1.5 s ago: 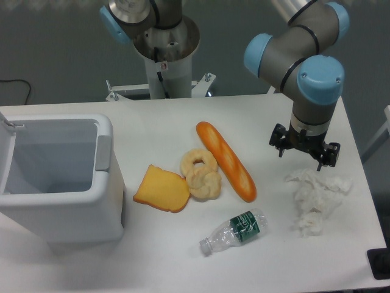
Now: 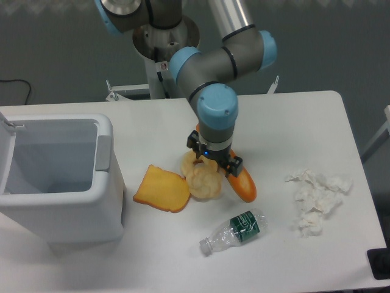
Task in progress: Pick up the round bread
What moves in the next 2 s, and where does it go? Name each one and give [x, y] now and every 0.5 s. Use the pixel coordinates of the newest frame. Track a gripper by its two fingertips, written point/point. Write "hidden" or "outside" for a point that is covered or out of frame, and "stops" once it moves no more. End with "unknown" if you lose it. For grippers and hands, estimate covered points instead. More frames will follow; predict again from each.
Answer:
round bread roll: [204, 183] [204, 183] [208, 185] [231, 188] [258, 191]
robot gripper: [197, 159]/[227, 176] [193, 164]/[220, 180] [200, 171]/[212, 178] [222, 174]/[230, 179] [248, 177]/[256, 181]

